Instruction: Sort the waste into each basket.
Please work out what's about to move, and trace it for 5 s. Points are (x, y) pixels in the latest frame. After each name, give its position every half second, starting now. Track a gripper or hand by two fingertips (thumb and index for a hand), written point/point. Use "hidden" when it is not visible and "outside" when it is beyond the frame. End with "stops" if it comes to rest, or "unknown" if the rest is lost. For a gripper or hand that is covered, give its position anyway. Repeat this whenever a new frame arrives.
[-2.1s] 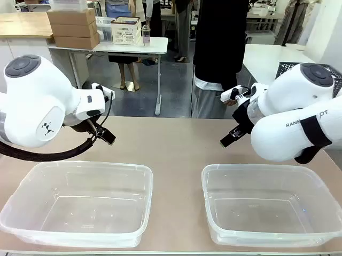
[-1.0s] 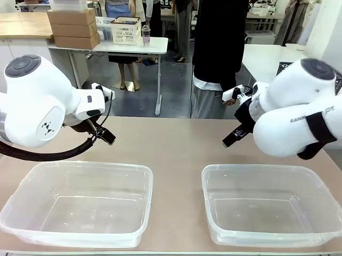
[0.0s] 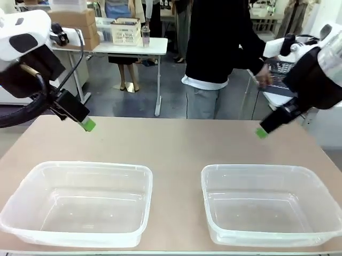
dark perforated basket: (297, 81) (276, 93) (278, 122) (282, 131) stops
crushed black can: hidden hidden (307, 140) (309, 145) (309, 145) (309, 144) (304, 142) (289, 137) hidden hidden hidden
hand on the left: outside (236, 71)/(237, 84) (243, 92)/(241, 107) (239, 100)/(235, 114) (204, 105)/(199, 115) outside outside outside outside outside outside
hand on the right: (257, 80)/(264, 87) (273, 78)/(281, 79) (289, 102)/(298, 102) (296, 105)/(307, 110) (291, 92)/(302, 106) (268, 124)/(280, 137) (285, 134)/(293, 139) (294, 128)/(295, 140) outside outside outside
robot's left gripper: (90, 127)/(67, 116) (48, 90)/(56, 104) outside/(19, 58) outside/(29, 75) (16, 62)/(32, 93) outside outside (5, 160)/outside (41, 167)/(0, 172) (48, 174)/(8, 177) (44, 173)/(6, 175)
robot's right gripper: (287, 121)/(261, 135) (311, 73)/(306, 57) outside outside (327, 72)/(341, 35) (198, 143)/(178, 128) (186, 156)/(163, 148) (172, 168)/(146, 157) (160, 197)/(128, 184) (164, 200)/(132, 189) (164, 199)/(132, 189)

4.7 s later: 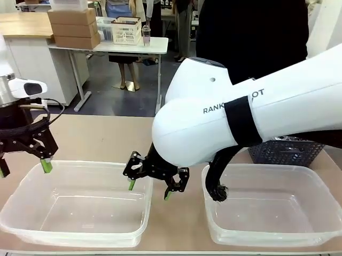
clear plastic bin: (79, 204) (79, 204) (79, 204) (79, 204) (79, 204) (78, 204) (78, 203) (88, 195) (106, 191) (109, 190) (136, 160)
crushed black can: hidden hidden hidden hidden hidden hidden (279, 135) (276, 129) (273, 122) (279, 113) (277, 127)
crushed red can: hidden hidden (286, 145) (287, 144) (289, 145) (290, 146) (292, 142) (293, 137) (286, 130) (288, 130) (286, 138)
crushed red can: hidden hidden hidden hidden hidden hidden hidden (270, 133) hidden (271, 126) (270, 119)
hand on the left: outside outside outside outside outside outside outside (280, 111)/(269, 118) (272, 115)/(264, 120) (278, 113)/(268, 121) (270, 109)/(263, 116)
hand on the right: outside outside outside outside outside outside outside (282, 116)/(293, 127) (279, 109)/(284, 117) (284, 98)/(286, 111) (291, 120)/(293, 133)
robot's left gripper: (47, 172)/(8, 176) (40, 175)/(3, 176) (39, 182)/(6, 181) (40, 189)/(7, 187) (37, 194)/(29, 194) (33, 187)/(31, 187) (33, 184)/(31, 184) (30, 180)/(28, 181) (50, 173)/(48, 174) (50, 176)/(48, 177) (80, 141)/(78, 141)
robot's right gripper: (164, 199)/(132, 188) (164, 199)/(132, 189) (164, 200)/(132, 189) (164, 200)/(132, 189) (159, 205)/(135, 199) (152, 206)/(145, 205) (148, 204)/(146, 204) (159, 190)/(157, 190) (194, 173)/(192, 172) (193, 172)/(191, 172) (211, 158)/(208, 158)

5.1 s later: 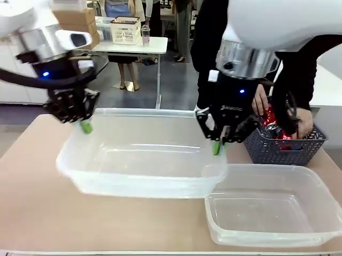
clear plastic bin: (143, 153) (170, 146) (186, 142) stops
crushed black can: (276, 131) hidden hidden hidden (220, 77) (170, 122) (157, 137) (152, 143) (150, 144) (148, 149) (147, 151)
crushed red can: (286, 140) (284, 137) (282, 136) (278, 137) (277, 137) (266, 127) (224, 84) (194, 103) (181, 130) (169, 137) (166, 138)
crushed red can: (270, 117) (272, 127) (273, 134) (273, 134) (273, 134) (273, 135) (275, 136) (275, 136) (277, 134) (243, 80) (210, 113)
hand on the left: (267, 109)/(262, 115) outside outside (258, 88)/(255, 98) (226, 69)/(226, 89) (188, 103)/(179, 113) (198, 69)/(202, 95) (202, 93)/(190, 108) (205, 69)/(182, 82) (227, 64)/(231, 79) (210, 102)/(208, 113)
hand on the right: (292, 126)/(294, 139) outside outside (286, 101)/(289, 110) (284, 122)/(291, 133) (276, 118)/(282, 133) outside (276, 119)/(285, 138) (278, 127)/(277, 138) (261, 71)/(252, 91) outside
robot's left gripper: (91, 132)/(89, 132) (124, 120)/(122, 120) (126, 125)/(125, 125) stops
robot's right gripper: (219, 154)/(216, 153) (250, 141)/(247, 140) stops

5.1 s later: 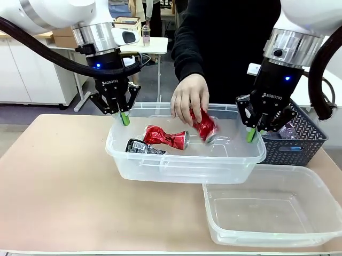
clear plastic bin: (185, 143) (185, 143) (185, 143) (183, 138) (181, 129) (181, 118) (181, 107) (181, 107) (180, 108) stops
crushed black can: (147, 151) (148, 150) (148, 150) (146, 146) (147, 138) (149, 127) (151, 116) (152, 116) (152, 117) stops
crushed red can: (166, 138) (164, 141) (164, 141) (163, 137) (162, 128) (162, 118) (162, 107) (162, 107) (162, 108) (162, 109) (161, 111)
crushed red can: (204, 124) (210, 142) (203, 142) (201, 138) (200, 129) (197, 118) (194, 107) (193, 107) (192, 108) (191, 109) (191, 110)
hand on the left: (205, 111)/(199, 122) (192, 87)/(181, 96) (161, 82)/(168, 99) (143, 79)/(155, 108) (138, 77)/(149, 110) (140, 76)/(147, 106) (142, 76)/(145, 102) (142, 76)/(145, 103) (142, 77)/(145, 103) stops
hand on the right: outside (296, 80)/(295, 90) (255, 73)/(244, 95) (232, 76)/(226, 110) (223, 79)/(219, 114) (221, 79)/(216, 108) (219, 78)/(213, 103) (219, 79)/(213, 103) (219, 79)/(212, 104) (218, 80)/(212, 105) (217, 81)/(211, 107)
robot's left gripper: (127, 125)/(125, 125) (127, 125)/(125, 125) (127, 125)/(125, 125) (127, 125)/(125, 125) (131, 97)/(129, 98) (133, 96)/(131, 96) (133, 96)/(131, 96) (135, 95)/(129, 96) (142, 86)/(120, 89) (128, 82)/(103, 84) (129, 95)/(103, 95)
robot's right gripper: (251, 142)/(248, 141) (251, 142)/(248, 141) (251, 142)/(248, 141) (250, 142)/(248, 141) (236, 110)/(234, 110) (231, 106)/(229, 106) (232, 104)/(230, 103) (234, 104)/(227, 102) (243, 96)/(219, 92) (249, 88)/(223, 83) (252, 89)/(224, 84)

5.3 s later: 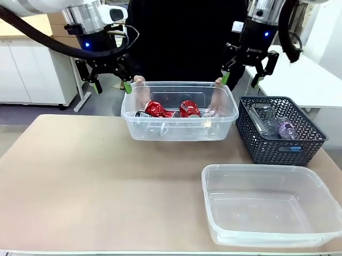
clear plastic bin: (180, 111) (175, 106) (157, 96) (90, 100) (62, 114) (47, 130) stops
crushed black can: (151, 120) (150, 115) (142, 103) (84, 98) (65, 107) (58, 119) stops
crushed red can: (161, 111) (158, 106) (143, 94) hidden hidden (68, 123) stops
crushed red can: (190, 111) (186, 107) (172, 98) hidden hidden (48, 139) stops
plastic bottle with purple label and blue cap: (289, 133) (289, 133) (289, 133) (289, 133) (289, 133) (289, 133) (288, 133) (288, 134) (287, 134) (280, 134) (281, 134)
clear plastic cup: (268, 119) (268, 119) (268, 119) (268, 119) (268, 119) (268, 119) (269, 120) (269, 121) (269, 122) (279, 125) (279, 125)
clear plastic container: (262, 124) (262, 124) (262, 124) (262, 124) (262, 124) (262, 124) (262, 125) (263, 126) (263, 126) (268, 129) (272, 131)
hand on the left: (142, 79)/(144, 106) (140, 77)/(145, 101) outside outside outside outside outside outside (268, 104)/(262, 119) (279, 114)/(266, 133) (272, 118)/(270, 134)
hand on the right: (217, 82)/(211, 108) (212, 80)/(206, 104) (193, 77)/(188, 107) (151, 82)/(144, 97) (170, 91)/(168, 101) (206, 99)/(211, 108) (227, 102)/(235, 114) (248, 105)/(260, 120) (269, 108)/(285, 126) (286, 110)/(293, 129) (276, 110)/(287, 120)
robot's left gripper: (129, 93)/(102, 93) (129, 92)/(102, 91) (117, 122)/(85, 119) (137, 137)/(106, 136) (190, 164)/(155, 171) (217, 197)/(179, 199) (217, 202)/(180, 204) (223, 209)/(189, 211) (216, 212)/(203, 213) (209, 214)/(208, 214) (212, 213)/(211, 213)
robot's right gripper: (252, 88)/(224, 84) (256, 83)/(227, 79) outside/(311, 111) outside/(313, 131) outside/(317, 166) outside/(329, 177) outside/(325, 184) outside/(315, 201) (339, 206)/(316, 204) (332, 205)/(320, 204) (323, 205)/(321, 204)

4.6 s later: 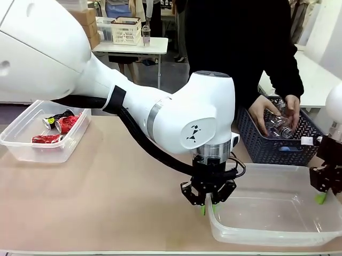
clear plastic bin: (274, 205) (276, 205) (242, 187) (207, 168) (172, 150) (176, 152) (179, 153) stops
plastic bottle with purple label and blue cap: (279, 134) (281, 134) (282, 131) (283, 128) (283, 125) (283, 116) (283, 110) hidden hidden hidden (217, 63)
clear plastic cup: (281, 125) (278, 125) (280, 124) (282, 124) (283, 123) (285, 120) (283, 118) (260, 104) (215, 74) (181, 104) (150, 150)
clear plastic container: (269, 130) (273, 131) (274, 131) (275, 131) (277, 131) (276, 130) (277, 128) (280, 127) stops
hand on the left: (280, 114)/(267, 135) (270, 118)/(270, 134) (272, 115)/(273, 131) (274, 112)/(275, 129) (276, 109)/(278, 126) (276, 102)/(277, 117) (277, 98)/(276, 112) outside (211, 63)/(202, 82) (215, 58)/(211, 75) (219, 52)/(223, 68)
hand on the right: (290, 109)/(293, 130) (273, 110)/(285, 118) (275, 109)/(285, 118) (277, 108)/(285, 118) (279, 108)/(285, 118) (278, 98)/(286, 107) (275, 99)/(284, 109) (272, 109)/(282, 122) outside outside (226, 63)/(222, 74)
robot's left gripper: (210, 214)/(207, 214) (212, 213)/(211, 213) (199, 203)/(197, 203) (134, 177)/(132, 178) (101, 160)/(99, 160) (106, 164)/(105, 165) (113, 161)/(112, 161) (111, 164)/(110, 164) stops
robot's right gripper: (326, 204)/(324, 204) (323, 205)/(322, 205) (327, 205)/(326, 205) (277, 164)/(275, 164) (240, 146)/(238, 145) stops

